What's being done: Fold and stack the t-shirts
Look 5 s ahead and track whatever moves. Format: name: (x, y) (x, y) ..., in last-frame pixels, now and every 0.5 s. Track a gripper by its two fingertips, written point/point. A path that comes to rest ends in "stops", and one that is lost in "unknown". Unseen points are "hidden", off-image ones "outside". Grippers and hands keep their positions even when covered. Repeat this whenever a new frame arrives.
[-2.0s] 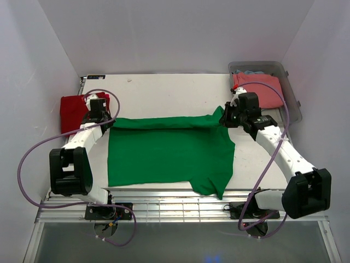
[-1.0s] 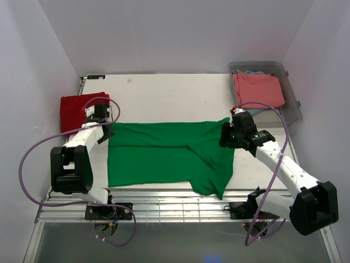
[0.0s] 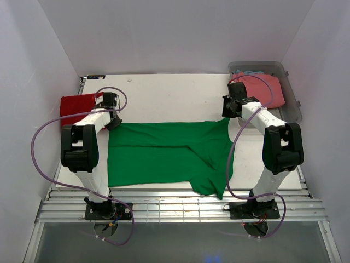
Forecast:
green t-shirt: (173, 155) (173, 155) (173, 155) (173, 145) (171, 138) stops
robot's left gripper: (112, 128)/(115, 126) (114, 129)/(117, 127) (113, 129)/(116, 127) (115, 120)/(118, 118) (119, 103)/(126, 100) (113, 92)/(124, 88) (109, 151)/(120, 148) (105, 158)/(117, 154) stops
robot's right gripper: (225, 115)/(225, 115) (224, 124)/(224, 124) (223, 120)/(223, 120) (224, 111)/(224, 111) (221, 96)/(224, 96) (216, 85)/(226, 84) (204, 152)/(214, 151) (203, 173)/(212, 172) (206, 178)/(215, 178) (208, 184)/(213, 184) (210, 185)/(210, 185)

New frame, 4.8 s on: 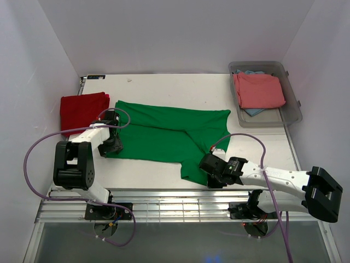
green t-shirt: (171, 138) (171, 138) (171, 137) (170, 136) (170, 132) (170, 127) (170, 126) (168, 122) stops
robot's left gripper: (105, 156)/(116, 152) (106, 155)/(115, 152) (109, 156)/(109, 156) (110, 154)/(110, 154) (113, 134)/(113, 134) (116, 125)/(116, 125) (116, 122)/(116, 122) (112, 116)/(112, 116) (115, 113)/(115, 113) (113, 108)/(122, 104) (167, 118)/(167, 118)
robot's right gripper: (209, 185)/(210, 185) (209, 183)/(209, 183) (209, 182)/(209, 182) (205, 170)/(205, 170) (214, 141)/(214, 141) (216, 125)/(216, 125) (216, 128)/(216, 128) (216, 123)/(216, 123) (216, 122)/(216, 122) (215, 110)/(224, 110) (198, 123)/(205, 123)

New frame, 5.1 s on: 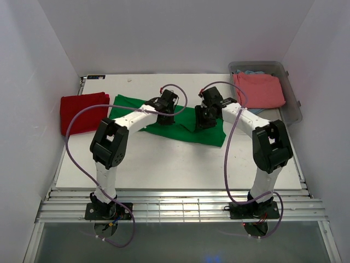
robot's left gripper: (169, 123)/(169, 123) (170, 131)/(170, 131) (172, 133)/(172, 133) (171, 134)/(171, 134) (179, 121)/(179, 121) (137, 117)/(137, 117) (123, 126)/(123, 126) (119, 131)/(119, 131) (121, 124)/(121, 124) stops
robot's right gripper: (196, 128)/(203, 128) (190, 133)/(196, 133) (189, 123)/(189, 123) (191, 109)/(196, 108) (200, 122)/(201, 121) (204, 137)/(204, 137) (211, 144)/(211, 144) (213, 144)/(213, 144) stops

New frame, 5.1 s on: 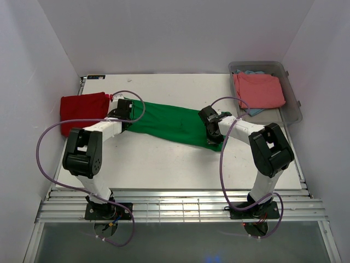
green t-shirt: (173, 123) (173, 123) (173, 120) (169, 121) (166, 118) (162, 118) (162, 120) (164, 120) (165, 120) (174, 120) (177, 127)
robot's left gripper: (121, 124)/(121, 124) (122, 122)/(122, 122) (123, 128)/(123, 128) (138, 150)/(138, 150) (148, 171)/(148, 171) (147, 146)/(147, 146) (122, 148)/(122, 148) (122, 147)/(122, 147) (124, 147)/(124, 147) (142, 153)/(142, 153) (159, 168)/(159, 168)
robot's right gripper: (215, 144)/(215, 144) (216, 144)/(216, 144) (219, 133)/(219, 133) (216, 115)/(216, 115) (211, 107)/(211, 107) (204, 104)/(204, 104) (207, 109)/(207, 109) (208, 111)/(208, 111) (210, 111)/(210, 111) (209, 106)/(209, 106) (207, 107)/(207, 107)

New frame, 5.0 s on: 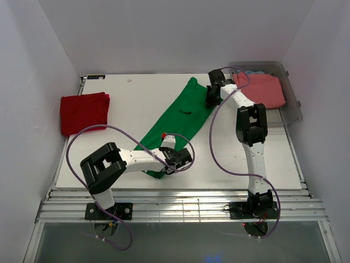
green t-shirt: (177, 127) (177, 133) (191, 139) (190, 139) (189, 139) (189, 139) (189, 139) (189, 139) (189, 140) (190, 143) (190, 143)
robot's left gripper: (158, 167)/(158, 167) (175, 174)/(175, 174) (208, 180)/(208, 180) (190, 155)/(199, 157) (169, 165)/(183, 167) (167, 183)/(180, 184) (172, 185)/(184, 185) (173, 187)/(181, 188) (170, 194)/(170, 194) (165, 195)/(174, 196) (169, 196)/(179, 197)
robot's right gripper: (208, 107)/(208, 107) (200, 102)/(200, 102) (193, 100)/(194, 101) (206, 84)/(213, 84) (214, 148)/(227, 147) (214, 176)/(226, 177) (209, 180)/(220, 181) (209, 182)/(215, 183) (211, 185)/(212, 185) (213, 189)/(213, 189) (213, 190)/(213, 190)

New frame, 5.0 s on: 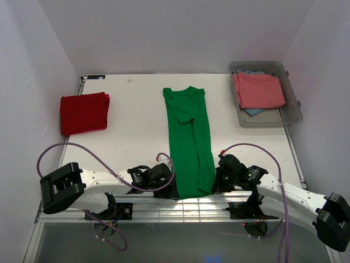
green t-shirt: (190, 143) (190, 143) (189, 135) (189, 130) (188, 124) (187, 120) (185, 113) (185, 110) stops
robot's left gripper: (169, 196)/(179, 197) (177, 197)/(178, 197) (184, 173)/(184, 173) (175, 160)/(175, 160) (175, 139)/(175, 139) (173, 134)/(173, 134) (170, 119)/(170, 119) (168, 113)/(170, 112) (162, 99)/(170, 95) (189, 136)/(189, 136) (187, 140)/(187, 140)
robot's right gripper: (213, 190)/(213, 190) (213, 191)/(213, 191) (207, 174)/(207, 174) (203, 162)/(203, 162) (206, 142)/(206, 142) (205, 131)/(205, 131) (202, 116)/(202, 116) (201, 108)/(202, 108) (202, 98)/(207, 97) (192, 122)/(192, 122) (188, 126)/(188, 126)

